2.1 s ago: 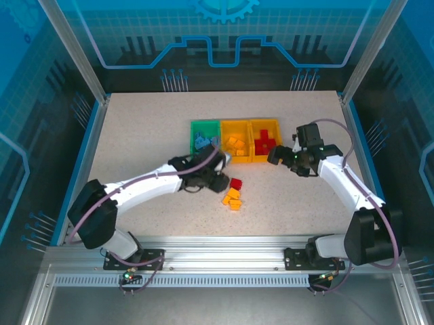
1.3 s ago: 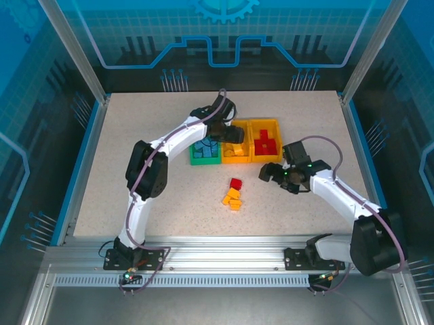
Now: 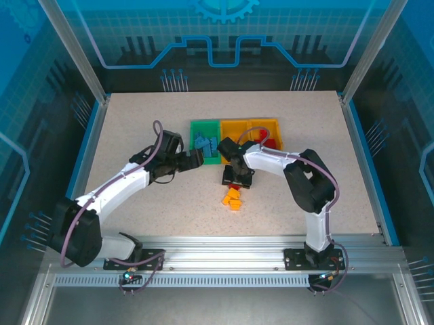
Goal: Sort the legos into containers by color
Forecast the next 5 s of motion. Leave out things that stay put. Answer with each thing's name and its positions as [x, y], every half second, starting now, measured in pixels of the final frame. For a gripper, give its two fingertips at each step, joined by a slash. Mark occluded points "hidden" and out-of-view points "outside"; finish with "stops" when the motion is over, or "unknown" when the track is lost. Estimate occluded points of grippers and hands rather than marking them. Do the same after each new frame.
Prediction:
red lego brick: [235, 184] hidden [269, 141] [269, 140] [270, 139] hidden [271, 137] stops
orange lego brick: [233, 194] [233, 194] [233, 194] hidden hidden hidden hidden hidden [233, 142] [232, 147] [232, 147]
robot's left gripper: [177, 165]/[198, 159] [176, 167]/[197, 160] [191, 179]/[212, 175] [213, 185]/[235, 188] [224, 189]/[242, 198] [229, 191]/[240, 197] [230, 187]/[238, 192] [228, 130]/[237, 132] [227, 135]/[241, 136] [213, 138]/[235, 138] [194, 161]/[216, 160]
robot's right gripper: [228, 184]/[241, 186] [234, 175]/[244, 176] [263, 140]/[273, 142] [260, 133]/[278, 136] [264, 134]/[285, 139] [271, 144]/[293, 150] [281, 148]/[303, 156] [274, 171]/[295, 179] [273, 176]/[294, 184] [246, 195]/[268, 197] [229, 201]/[250, 201]

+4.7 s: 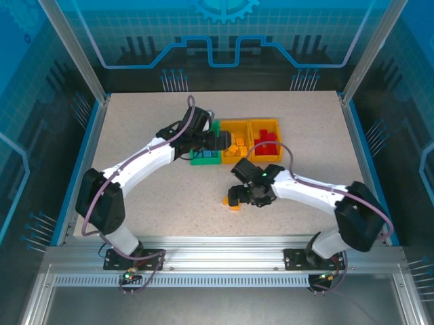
orange lego brick: [235, 202] [235, 202] hidden hidden hidden [236, 138] [231, 138] [231, 137] hidden hidden [231, 137]
orange lego brick: [227, 200] hidden [227, 200] [227, 200] [227, 200] hidden hidden hidden [240, 137] stops
robot's left gripper: [204, 141]/[227, 140] [192, 161]/[215, 160] [191, 163]/[213, 161] [188, 169]/[210, 167] [198, 179]/[220, 183] [208, 195]/[229, 203] [215, 198]/[232, 205] [222, 198]/[229, 201] [227, 162]/[233, 163] [228, 141]/[236, 141] [215, 135]/[237, 133]
robot's right gripper: [235, 200]/[257, 200] [230, 202]/[249, 202] [234, 202]/[244, 203] [240, 178]/[250, 179] [237, 142]/[246, 145] [230, 129]/[246, 135] [236, 133]/[254, 139] [261, 145]/[281, 153] [258, 173]/[278, 179] [237, 203]/[256, 204] [232, 206]/[246, 206]

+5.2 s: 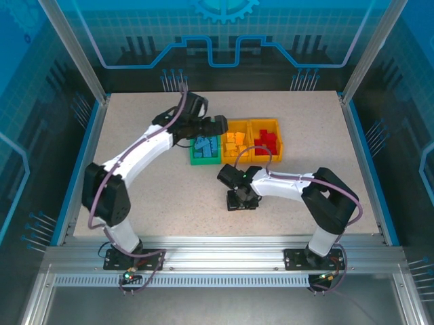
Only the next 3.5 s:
robot's left gripper: [202, 131]/[224, 127] [173, 157]/[195, 151] [165, 174]/[187, 168] [162, 176]/[185, 169] [149, 173]/[173, 166] [130, 166]/[155, 163] [138, 158]/[161, 156] [138, 153]/[160, 151]
robot's right gripper: [233, 207]/[245, 206] [232, 187]/[239, 187] [233, 137]/[239, 138] [225, 131]/[246, 135] [250, 131]/[275, 128] [287, 160]/[310, 159] [284, 152]/[307, 151] [282, 152]/[306, 150]

